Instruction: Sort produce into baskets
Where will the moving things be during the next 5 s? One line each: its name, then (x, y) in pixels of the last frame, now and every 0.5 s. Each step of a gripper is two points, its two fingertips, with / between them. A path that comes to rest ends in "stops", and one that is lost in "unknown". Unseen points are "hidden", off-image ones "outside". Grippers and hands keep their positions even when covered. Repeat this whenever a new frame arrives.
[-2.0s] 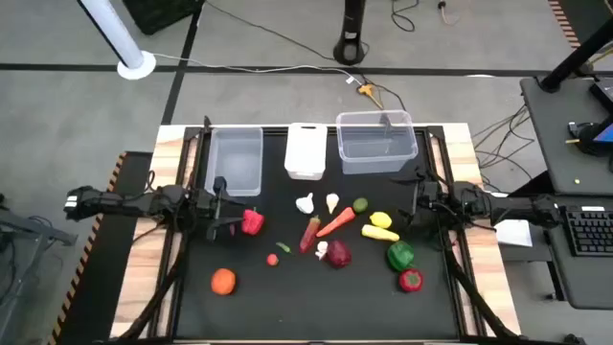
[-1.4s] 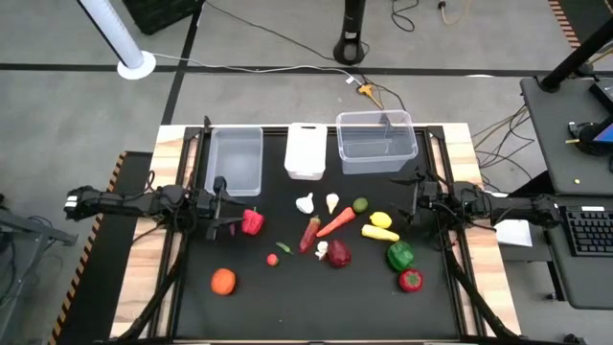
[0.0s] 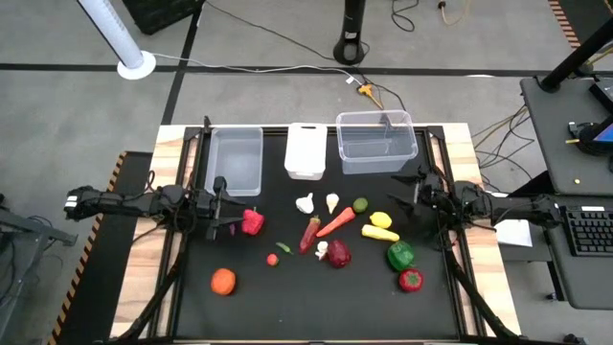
red bell pepper: (252, 221) (252, 221) (252, 221) (252, 221) (252, 221) (252, 221) (252, 222) (251, 222) (251, 223) (257, 217) (266, 207)
robot's left gripper: (248, 207)/(246, 220) (248, 207)/(246, 220) (239, 192)/(233, 198) (241, 205)/(245, 208) (258, 221)/(264, 225) (249, 228)/(259, 232) (247, 223)/(257, 227) (241, 217)/(256, 223) (241, 211)/(258, 219) (245, 219)/(261, 228) (250, 225)/(261, 232)
robot's right gripper: (383, 196)/(386, 180) (387, 188)/(384, 189) (391, 173)/(387, 172) (382, 163)/(392, 157) (376, 156)/(390, 147) (372, 159)/(387, 149) stops

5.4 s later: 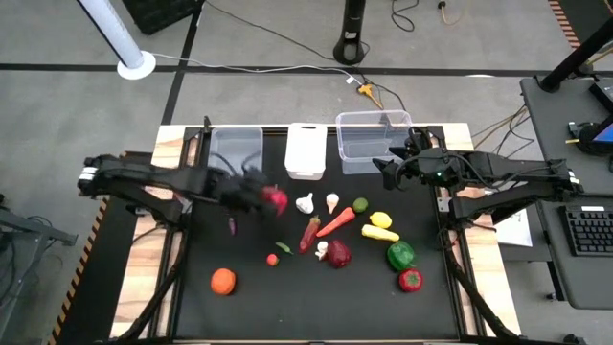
red bell pepper: (274, 199) (276, 153) (236, 141) (228, 145) stops
orange carrot: (337, 221) (337, 221) (337, 221) (337, 221) (337, 221) (337, 221) (337, 221) (337, 221) (335, 223) (297, 202) (276, 191)
robot's left gripper: (267, 197)/(277, 206) (287, 150)/(293, 163) (231, 140)/(242, 144) (221, 143)/(233, 148) (217, 142)/(232, 148) (229, 143)/(244, 151) (249, 164)/(259, 179) (249, 180)/(258, 196) (247, 181)/(255, 196) (234, 171)/(242, 184) (222, 147)/(228, 156)
robot's right gripper: (372, 160)/(387, 149) (372, 154)/(387, 145) (372, 154)/(387, 145) (371, 154)/(387, 146) (372, 154)/(388, 146) (356, 190)/(363, 174) (351, 215)/(350, 197) (345, 226)/(342, 211) (343, 224)/(342, 215) (313, 209)/(313, 202) (261, 167)/(264, 162)

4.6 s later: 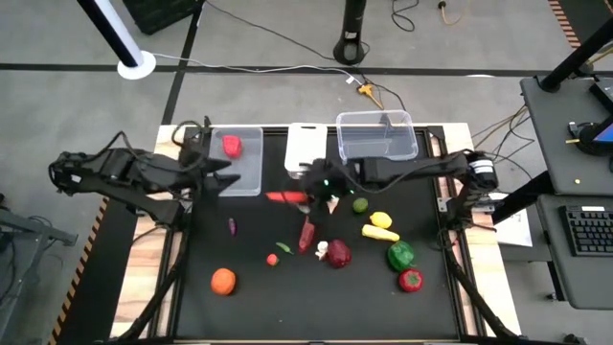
orange carrot: (288, 196) (272, 190) (256, 183) (240, 176) stops
robot's left gripper: (231, 164)/(240, 176) (220, 145)/(225, 153) (216, 146)/(220, 154) (219, 159)/(224, 166) (220, 207)/(234, 211) (226, 232)/(242, 234) (226, 227)/(239, 228) (235, 230)/(238, 230) (279, 199)/(280, 200) (300, 146)/(301, 146) (300, 147)/(306, 151)
robot's right gripper: (297, 198)/(298, 192) (257, 167)/(259, 163) (240, 174)/(243, 169) (244, 180)/(251, 171) (280, 176)/(284, 162) (319, 170)/(323, 154) (333, 172)/(337, 158) (334, 173)/(338, 158) (344, 174)/(349, 161) (347, 175)/(353, 163) (347, 173)/(354, 161)

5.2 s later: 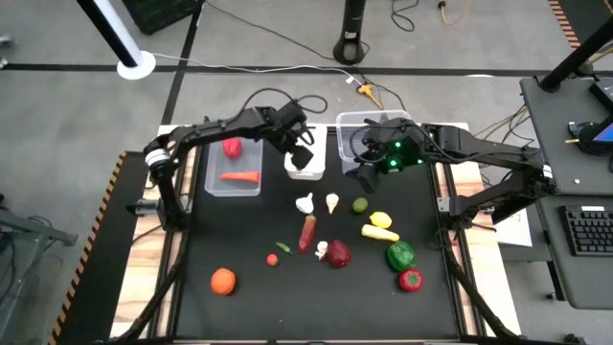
white garlic bulb: (305, 204) (305, 204) (305, 204) (305, 205) (306, 206) hidden hidden hidden (222, 181) stops
robot's left gripper: (297, 153)/(304, 159) (293, 185)/(301, 193) (296, 195)/(310, 204) (299, 199)/(311, 209) (301, 201)/(309, 207) (280, 192)/(288, 199) (219, 166)/(228, 171) (215, 175)/(223, 179) (216, 173)/(227, 179) (220, 167)/(233, 174) (221, 158)/(233, 164)
robot's right gripper: (347, 173)/(354, 161) (347, 176)/(354, 165) (347, 180)/(354, 168) (348, 180)/(355, 168) (348, 181)/(354, 168) (348, 180)/(354, 168) (348, 180)/(355, 168) (348, 181)/(355, 170) (340, 203)/(347, 191) (330, 208)/(341, 200) (328, 206)/(342, 199)

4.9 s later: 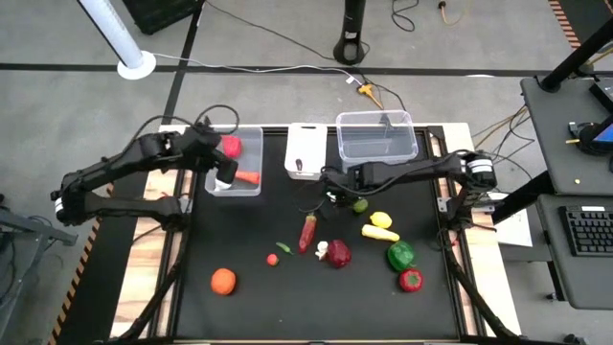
small white cone-shaped vegetable: (332, 202) hidden hidden hidden hidden hidden hidden (308, 161) stops
robot's left gripper: (221, 159)/(234, 165) (219, 156)/(232, 163) (221, 156)/(233, 163) (227, 162)/(237, 172) (231, 163)/(240, 172) (234, 172)/(243, 180) (238, 190)/(247, 198) (250, 208)/(260, 218) (275, 220)/(282, 233) (284, 224)/(290, 238) (271, 200)/(276, 215)
robot's right gripper: (328, 207)/(341, 200) (325, 205)/(337, 198) (326, 205)/(333, 201) (308, 194)/(312, 191) (299, 147)/(304, 144) (301, 146)/(311, 140) (317, 160)/(325, 151) (348, 192)/(354, 180) (350, 230)/(354, 219) (344, 241)/(354, 230) (334, 252)/(347, 242)

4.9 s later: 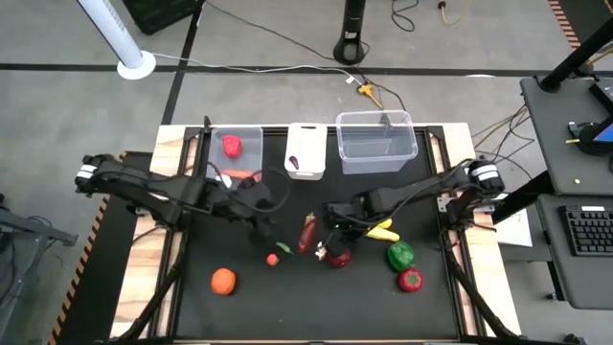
dark red onion: (338, 253) (338, 253) (339, 253) (342, 217) (345, 156) (379, 130) (385, 138) (388, 148) stops
robot's left gripper: (276, 206)/(281, 221) (256, 185)/(262, 200) (257, 184)/(262, 200) (256, 185)/(262, 200) (256, 186)/(263, 199) (258, 190)/(267, 200) (265, 200)/(275, 210) (289, 212)/(300, 220) (296, 224)/(307, 231) (298, 228)/(309, 234) (302, 230)/(306, 233)
robot's right gripper: (334, 251)/(347, 241) (336, 256)/(348, 245) (336, 258)/(348, 247) (336, 248)/(345, 239) (334, 165)/(344, 159) (375, 134)/(387, 128) (380, 140)/(391, 133) (378, 140)/(392, 131) (376, 126)/(390, 117) (375, 119)/(388, 110) (375, 117)/(389, 107)

